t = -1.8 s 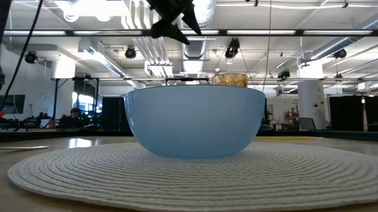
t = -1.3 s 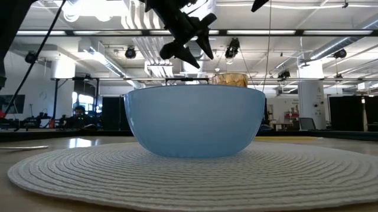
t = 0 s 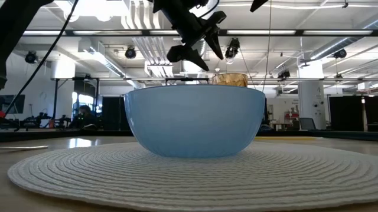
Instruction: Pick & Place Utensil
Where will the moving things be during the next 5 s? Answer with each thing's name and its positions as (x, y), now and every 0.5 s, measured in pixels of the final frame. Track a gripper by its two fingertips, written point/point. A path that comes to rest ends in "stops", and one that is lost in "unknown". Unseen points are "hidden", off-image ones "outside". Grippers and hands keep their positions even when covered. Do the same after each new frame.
amber textured cup: (229, 107) (229, 107) (229, 107) (229, 107) (229, 102) (229, 95) (193, 88) (158, 81) (122, 74) (108, 87) (104, 94)
robot's left gripper: (204, 69)/(217, 59) (206, 82)/(220, 74) (203, 87)/(217, 80) (205, 89)/(217, 83) (211, 86)/(212, 85) (210, 77)/(210, 77) (178, 45)/(179, 45) (133, 32)/(133, 32) (118, 56)/(118, 56) (101, 66)/(101, 66) (104, 75)/(104, 75)
robot's right gripper: (252, 9)/(251, 12) (252, 9)/(251, 12) (252, 9)/(251, 12) (252, 9)/(251, 12) (252, 9)/(251, 12) (252, 9)/(251, 12) (255, 10)/(253, 13) (259, 11)/(257, 15) (259, 12)/(257, 16) (262, 26)/(260, 29) (262, 24)/(260, 28)

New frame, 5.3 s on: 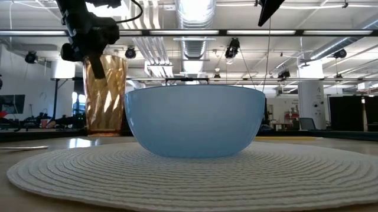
amber textured cup: (105, 95) (103, 103) stops
robot's left gripper: (101, 75)/(101, 75) (101, 81)/(101, 81) (102, 81)/(102, 81) (101, 81)/(103, 79) (108, 60)/(112, 56) (133, 29)/(136, 25) (156, 32)/(157, 26) (158, 29)/(159, 24) (157, 33)/(158, 30) stops
robot's right gripper: (261, 23)/(259, 26) (261, 23)/(259, 26) (261, 23)/(259, 26) (261, 23)/(259, 26) (261, 23)/(259, 26) (265, 29)/(261, 33) (268, 59)/(263, 63) (263, 88)/(260, 89) (266, 107)/(265, 108) (269, 115)/(268, 115) (257, 113)/(256, 112)

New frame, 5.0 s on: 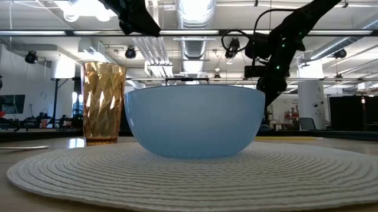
yellow plastic knife: (275, 138) (275, 138) (275, 138) (275, 138) (275, 138) (275, 138) (279, 138) (277, 128) (268, 103) (255, 77) (236, 47)
robot's left gripper: (157, 35)/(158, 31) (156, 36)/(157, 33) (153, 39)/(154, 36) (153, 39)/(154, 36) (153, 39)/(154, 36) (152, 40)/(153, 37) (152, 40)/(153, 37) (151, 41)/(153, 37) (150, 43)/(153, 38) (154, 46)/(156, 41) (167, 40)/(168, 34)
robot's right gripper: (257, 113)/(256, 112) (251, 120)/(250, 120) (259, 135)/(258, 134) (260, 140)/(259, 139) (262, 141)/(262, 141) (263, 142)/(263, 142) (263, 139)/(263, 139) (264, 131)/(264, 131) (257, 102)/(257, 102) (246, 73)/(246, 73) (230, 44)/(230, 44)

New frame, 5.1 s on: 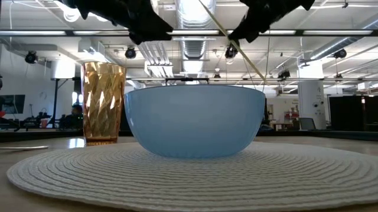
yellow plastic knife: (232, 41) (226, 24) (207, 25) (193, 32) (186, 34) (185, 36) (185, 36) (185, 36) (179, 33) (162, 17) (145, 0)
robot's left gripper: (169, 37)/(171, 30) (174, 16)/(174, 7) (174, 7)/outside (174, 7)/outside (174, 3)/outside outside outside outside outside outside outside
robot's right gripper: (228, 38)/(228, 38) (219, 13)/(219, 13) (202, 15)/(202, 15) (189, 24)/(189, 24) (182, 26)/(182, 26) (181, 26)/(181, 26) (181, 24)/(181, 24) (181, 24)/(181, 24) (195, 10)/(193, 17) outside/(216, 4) (221, 9)/(217, 16)

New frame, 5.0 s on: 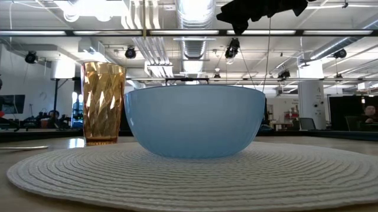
yellow plastic knife: (145, 0) (125, 0) (118, 6) (115, 37) (114, 58) (112, 72) (110, 77) (109, 78) (109, 78) (110, 78) (108, 81)
robot's left gripper: outside outside outside outside (126, 13)/(126, 13) (125, 30)/(125, 30) (124, 35)/(124, 35) (123, 37)/(123, 37) (124, 39)/(122, 35) (125, 32)/(120, 22) (119, 34)/(116, 24)

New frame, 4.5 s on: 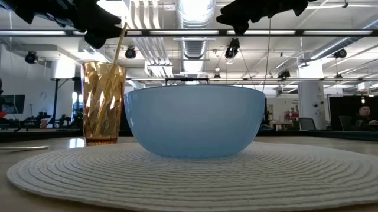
yellow plastic knife: (110, 78) (108, 81) (106, 84) (103, 86) (99, 86) stops
robot's left gripper: (125, 32)/(120, 22) (119, 34)/(116, 24) (113, 38)/(112, 30) (106, 47)/(105, 40) (92, 50)/(91, 41) (74, 52)/(73, 40) (83, 13)/outside (111, 3)/outside (130, 2)/outside outside outside
robot's right gripper: (220, 11)/(216, 19) (221, 11)/(216, 19) (221, 11)/(216, 19) (221, 11)/(216, 19) (221, 11)/(216, 19) (221, 12)/(217, 20) (221, 12)/(217, 20) (218, 18)/(216, 26) (209, 28)/(209, 35) (194, 55)/(195, 60) (191, 82)/(191, 87)

